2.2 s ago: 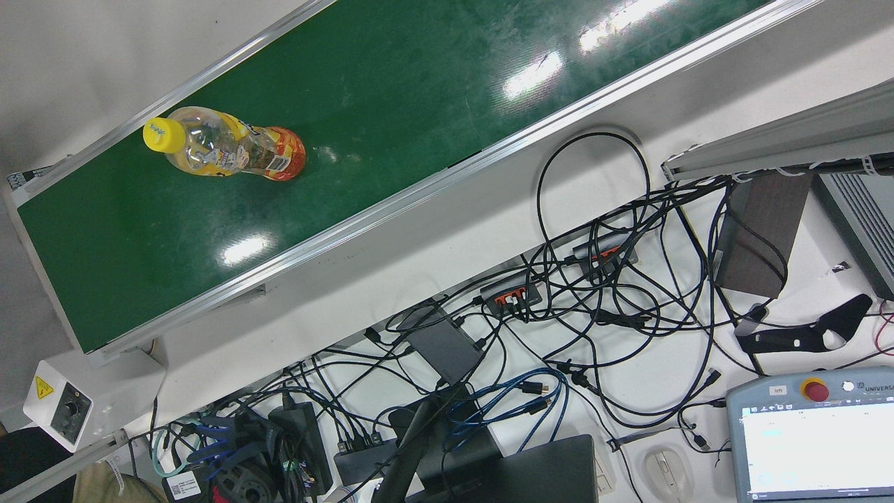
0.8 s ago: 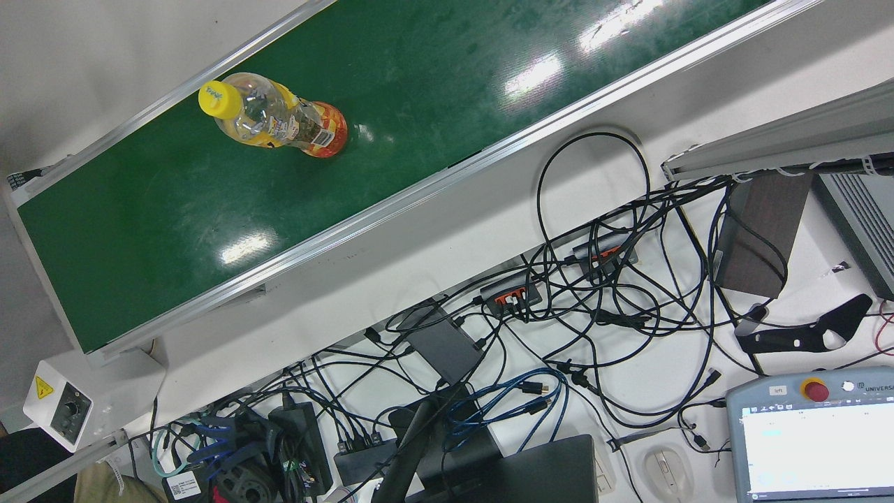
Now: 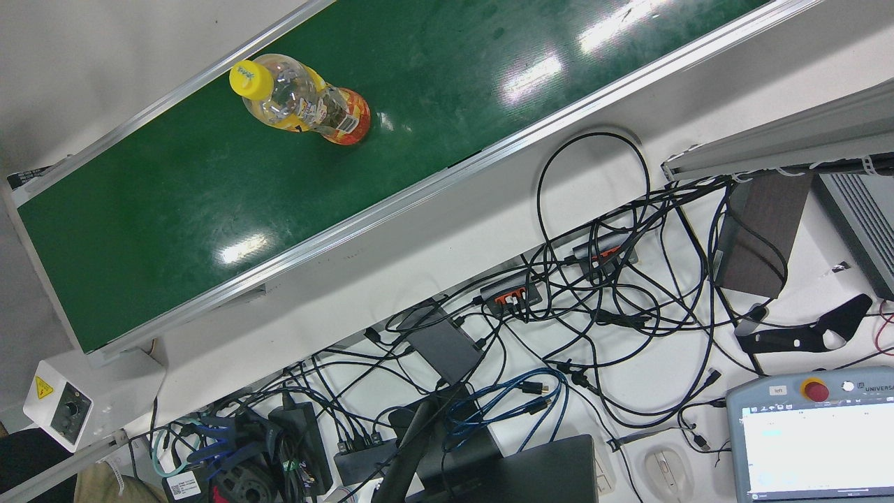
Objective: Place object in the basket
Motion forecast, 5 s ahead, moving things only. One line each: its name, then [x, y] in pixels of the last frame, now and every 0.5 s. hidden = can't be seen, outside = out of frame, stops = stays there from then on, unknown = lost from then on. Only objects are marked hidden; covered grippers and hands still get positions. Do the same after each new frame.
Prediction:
plastic bottle with yellow cap: [302, 99] [320, 88] [339, 77] [359, 65] [378, 54] [398, 44] [419, 33] [441, 21] [463, 12] [483, 5] [504, 1]

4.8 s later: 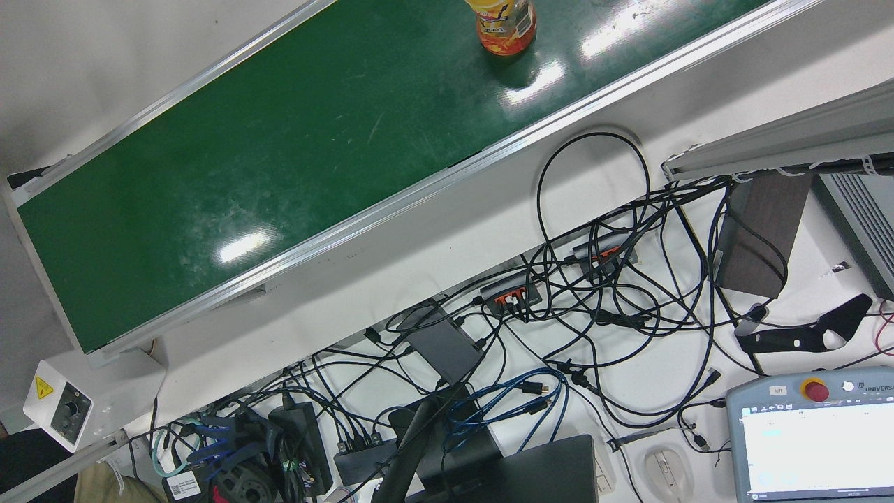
plastic bottle with yellow cap: [496, 1] [518, 1] [540, 1] [562, 1] hidden hidden hidden hidden hidden hidden hidden

